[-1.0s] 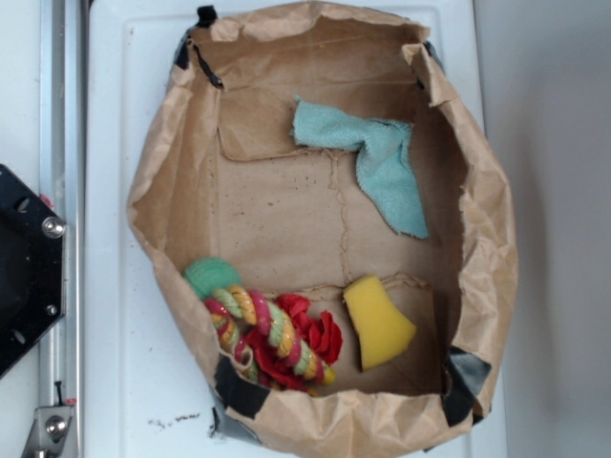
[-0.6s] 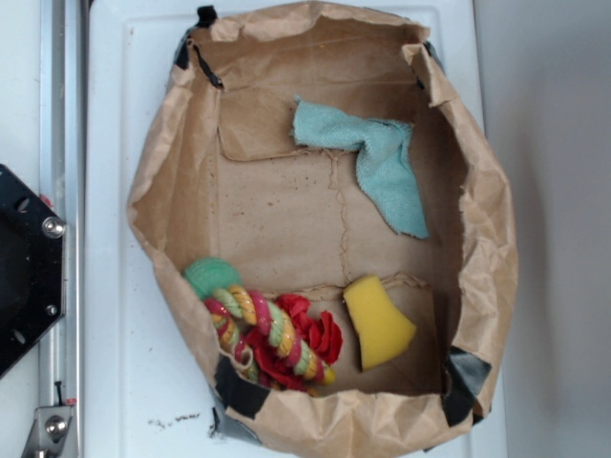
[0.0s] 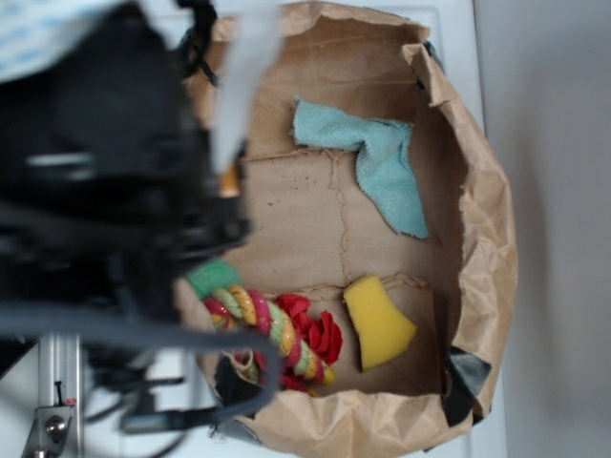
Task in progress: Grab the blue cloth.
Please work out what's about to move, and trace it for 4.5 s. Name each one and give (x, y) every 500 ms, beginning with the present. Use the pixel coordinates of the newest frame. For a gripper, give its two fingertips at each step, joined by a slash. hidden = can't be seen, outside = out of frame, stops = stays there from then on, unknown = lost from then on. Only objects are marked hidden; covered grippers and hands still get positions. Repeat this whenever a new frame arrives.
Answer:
light blue cloth: (370, 160) (370, 160) (370, 160) (370, 160) (370, 160) (370, 160) (372, 162) (374, 168) (371, 176) (364, 177)
black robot gripper: (129, 329)/(138, 210) (292, 306)/(305, 193) (308, 287)/(322, 178) (324, 268)/(340, 163) (340, 249)/(357, 148) (340, 212)/(366, 122) (355, 210)/(377, 123) (371, 215)/(384, 139) (369, 189)/(376, 165) (366, 188)/(372, 164)

